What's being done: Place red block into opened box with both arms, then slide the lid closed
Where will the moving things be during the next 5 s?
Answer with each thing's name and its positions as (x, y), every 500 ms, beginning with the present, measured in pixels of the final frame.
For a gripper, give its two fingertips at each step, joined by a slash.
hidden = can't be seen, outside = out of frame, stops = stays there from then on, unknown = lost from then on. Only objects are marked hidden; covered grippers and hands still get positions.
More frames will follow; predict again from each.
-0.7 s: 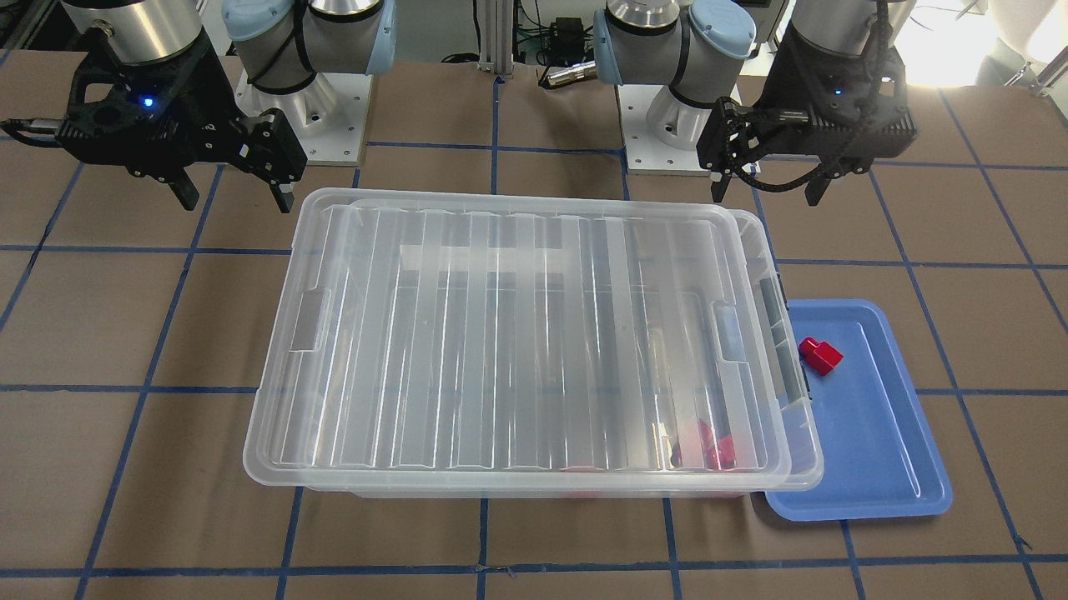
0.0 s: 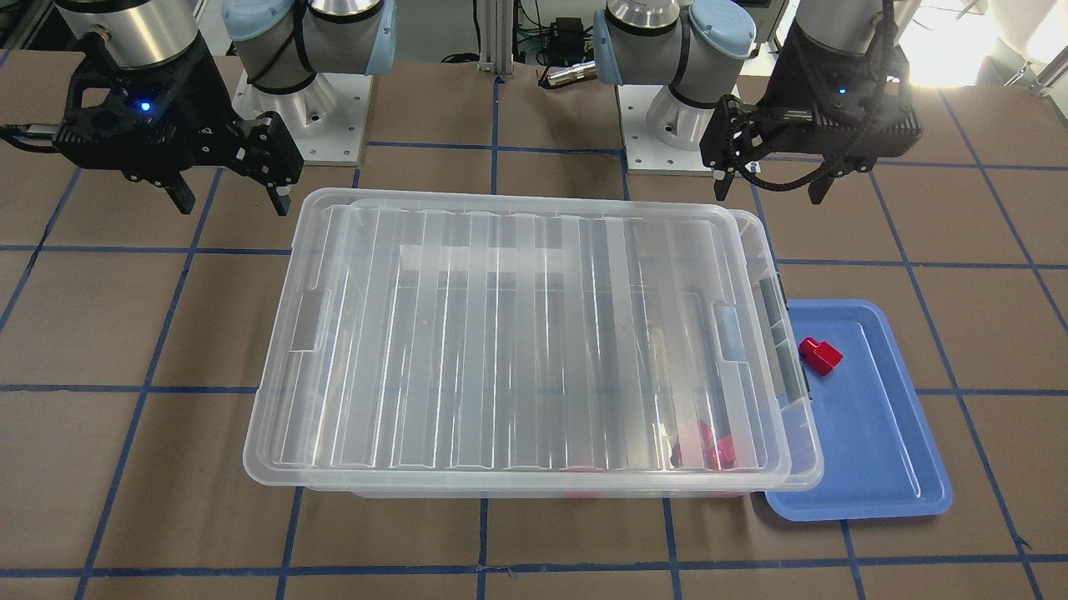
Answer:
red block: (819, 355) (819, 355) (819, 355) (819, 355) (819, 355) (830, 352) (841, 348) (853, 344) (803, 329) (742, 313) (712, 321)
clear plastic lid: (519, 333) (519, 333) (519, 333) (491, 333) (437, 333) (411, 333) (389, 332) (367, 332) stops
robot's left gripper: (809, 201)/(723, 197) (908, 245)/(835, 250) (916, 309)/(860, 318) (878, 330)/(831, 346) (848, 332)/(807, 352) (842, 342)/(803, 363) (835, 354)/(810, 367) (851, 355)/(836, 363) (890, 330)/(871, 336) (750, 310)/(726, 310) (693, 334)/(671, 333)
robot's right gripper: (282, 211)/(195, 209) (298, 285)/(218, 286) (305, 326)/(230, 327) (274, 326)/(197, 324) (217, 327)/(135, 321) (157, 324)/(74, 316) (136, 322)/(52, 314) (144, 309)/(59, 304) (191, 221)/(106, 215) (279, 205)/(191, 195) (290, 213)/(203, 205)

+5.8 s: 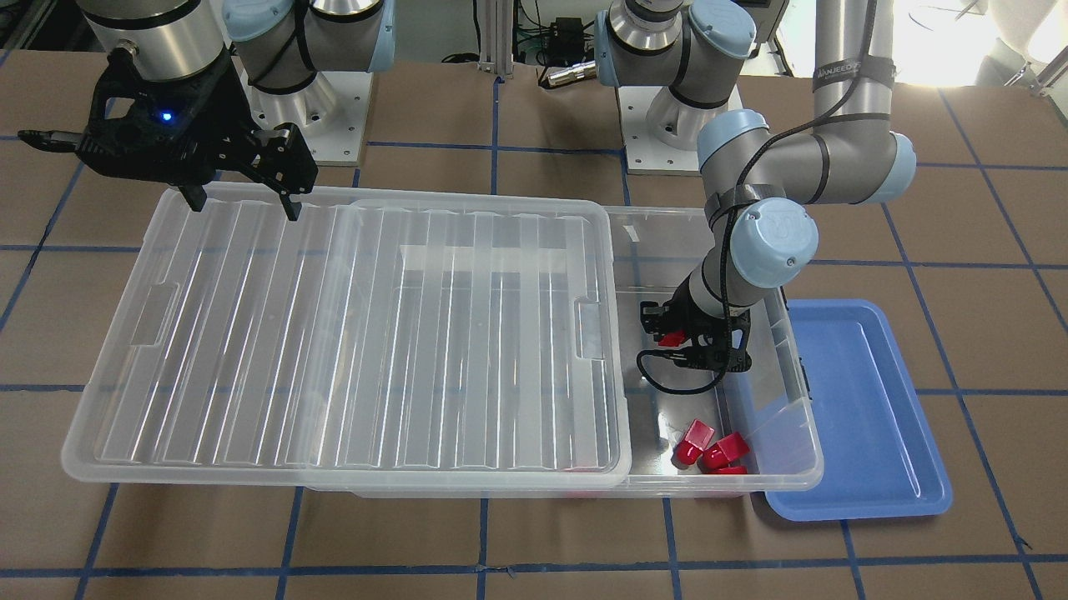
clear plastic lid: (364, 332) (364, 332) (364, 332) (364, 332) (364, 332) (364, 332) (387, 333) (434, 335) (495, 336) (529, 337) (529, 337)
robot's left gripper: (676, 337)/(656, 336) (696, 337)/(649, 335) (730, 334)/(667, 331) (771, 276)/(694, 272) (778, 230)/(697, 224) (772, 227)/(692, 220) stops
robot's right gripper: (292, 214)/(205, 205) (292, 214)/(205, 205) (278, 218)/(188, 212) (111, 225)/(13, 230) (73, 282)/outside (100, 310)/(22, 317) (121, 312)/(44, 319) (183, 318)/(108, 325) (260, 321)/(187, 323) (276, 323)/(201, 324) (246, 252)/(157, 252)

